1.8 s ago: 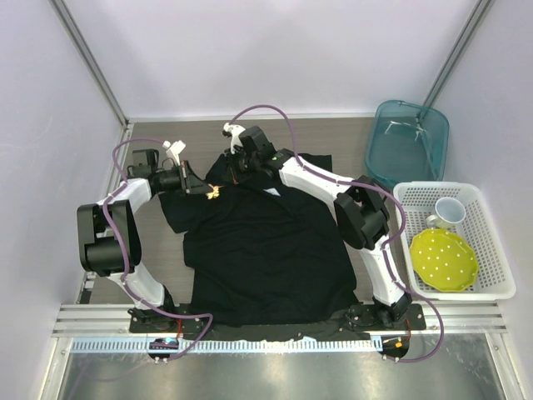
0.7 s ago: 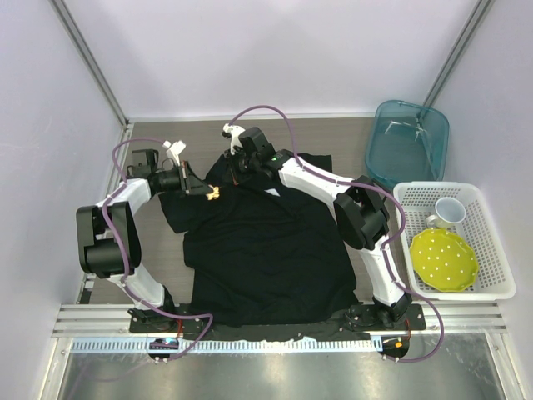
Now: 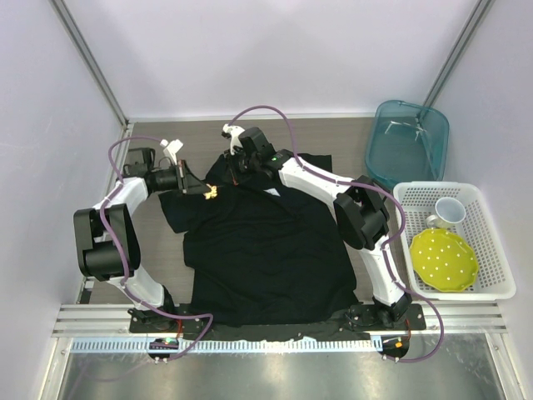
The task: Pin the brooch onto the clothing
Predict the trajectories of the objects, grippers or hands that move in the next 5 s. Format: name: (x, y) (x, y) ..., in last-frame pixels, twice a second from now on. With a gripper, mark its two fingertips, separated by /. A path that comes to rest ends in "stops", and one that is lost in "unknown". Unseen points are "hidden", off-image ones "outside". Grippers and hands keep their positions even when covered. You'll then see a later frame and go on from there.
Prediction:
robot's left gripper: (210, 189)/(210, 189) (209, 187)/(210, 186) (210, 186)/(210, 186) (211, 186)/(211, 186) (211, 186)/(212, 186) (213, 187)/(213, 187) (215, 186)/(215, 186) (217, 185)/(217, 185) stops

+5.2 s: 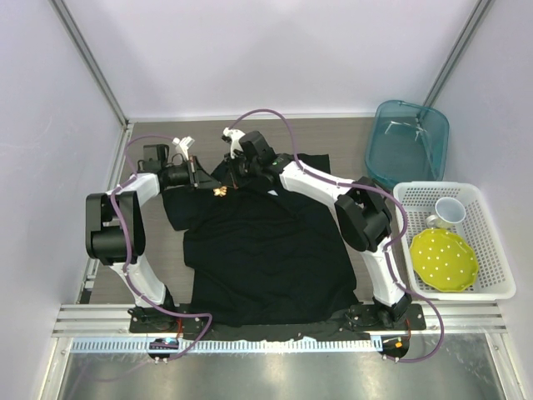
robot's left gripper: (221, 185)/(221, 185) (222, 184)/(222, 184) (223, 187)/(223, 187) (224, 189)/(224, 189) (224, 188)/(224, 188) (224, 187)/(224, 187) (224, 187)/(225, 187) (222, 188)/(225, 186) (223, 202)/(226, 199) (223, 198)/(226, 195) (225, 196)/(227, 193)
robot's right gripper: (223, 183)/(223, 183) (223, 184)/(230, 180) (236, 176)/(244, 174) (238, 181)/(244, 183) (237, 183)/(242, 184) (233, 186)/(238, 186) (237, 185)/(237, 185) (238, 184)/(238, 184) stops

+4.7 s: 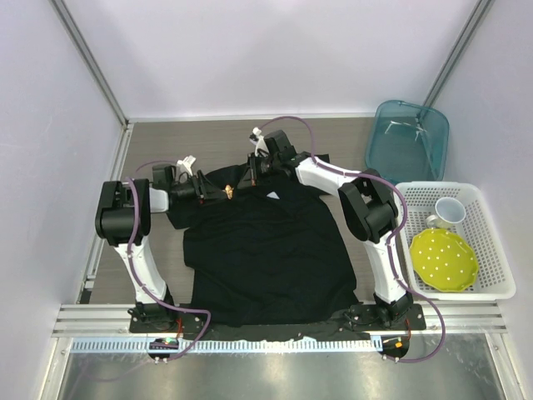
robot's left gripper: (224, 198)/(227, 195) (225, 190)/(226, 189) (226, 188)/(226, 187) (228, 192)/(228, 192) (228, 194)/(228, 194) (228, 193)/(228, 193) (229, 194)/(229, 194) (230, 192)/(230, 192) stops
robot's right gripper: (241, 187)/(241, 187) (242, 185)/(242, 185) (243, 185)/(243, 185) (238, 184)/(238, 184) (228, 185)/(238, 182) (248, 183)/(254, 183) (242, 188)/(247, 188) (239, 190)/(245, 190) (235, 190)/(240, 190) stops

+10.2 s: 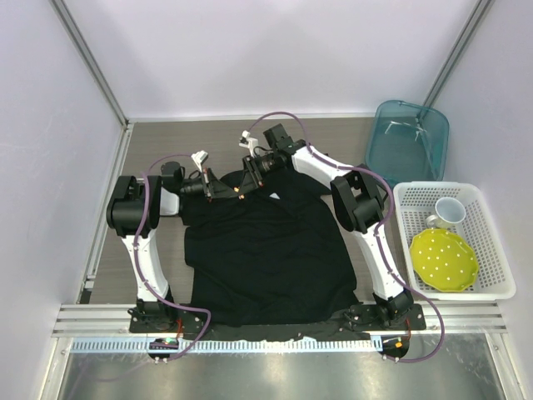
leaf-shaped brooch: (239, 193) (239, 193) (240, 194) (240, 194) (240, 194) (238, 193) (234, 194) (221, 182) (227, 188) (234, 190) (240, 191)
robot's left gripper: (238, 193)/(238, 193) (238, 194)/(238, 194) (238, 194)/(238, 194) (239, 194)/(239, 194) (239, 194)/(239, 194) (238, 193)/(238, 193) (232, 195)/(232, 195) (219, 183)/(219, 183) (230, 188)/(232, 188) (216, 182)/(223, 184) (216, 193)/(218, 193)
robot's right gripper: (239, 194)/(241, 193) (239, 195)/(241, 194) (240, 196)/(242, 194) (241, 196)/(242, 195) (240, 196)/(242, 195) (237, 196)/(242, 194) (244, 188)/(253, 187) (272, 184)/(276, 183) (293, 180)/(296, 179) (296, 179)/(302, 177) (294, 174)/(300, 172)

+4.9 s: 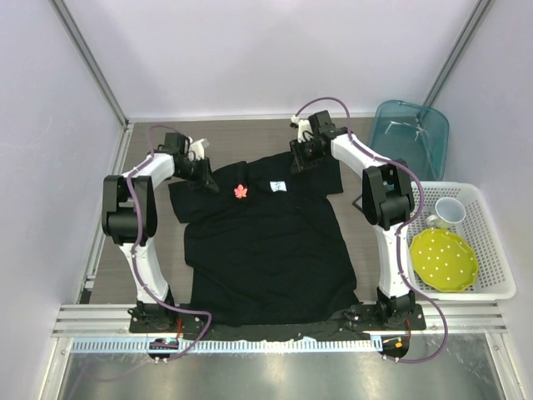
leaf-shaped brooch: (241, 192) (234, 186) (233, 185) (233, 185) (231, 180) (230, 180) (230, 179) (230, 179) (230, 179) (230, 179) (231, 174)
black T-shirt: (265, 241) (263, 239) (263, 238) (263, 238) (262, 236) (262, 235) (262, 235) (262, 235) (262, 235) (262, 235) (262, 230)
robot's left gripper: (217, 190)/(219, 190) (193, 195)/(193, 194) (194, 187)/(197, 186) (220, 173)/(224, 172) (209, 171)/(213, 168) (204, 170)/(214, 167) (203, 187)/(213, 184) (191, 203)/(202, 199) (193, 165)/(204, 159) (215, 159)/(218, 156) (221, 158)/(224, 154)
robot's right gripper: (293, 172)/(299, 170) (313, 176)/(319, 175) (308, 169)/(316, 167) (288, 168)/(295, 166) (300, 162)/(305, 161) (294, 161)/(311, 158) (294, 175)/(310, 169) (301, 194)/(316, 186) (287, 157)/(304, 152) (277, 152)/(287, 155) (279, 153)/(287, 157)

